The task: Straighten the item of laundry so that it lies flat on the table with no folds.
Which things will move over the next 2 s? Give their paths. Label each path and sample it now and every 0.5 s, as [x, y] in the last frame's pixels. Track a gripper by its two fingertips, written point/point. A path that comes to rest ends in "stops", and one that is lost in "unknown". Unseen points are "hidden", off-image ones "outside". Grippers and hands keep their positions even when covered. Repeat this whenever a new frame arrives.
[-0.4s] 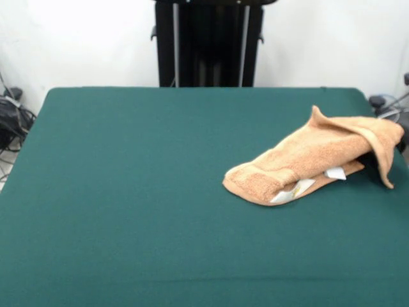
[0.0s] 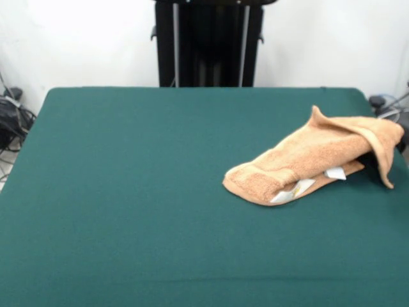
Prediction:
robot gripper: [408, 84]/[408, 84] outside [394, 67]/[408, 65] [370, 60]/[391, 57] [344, 49]/[366, 46]

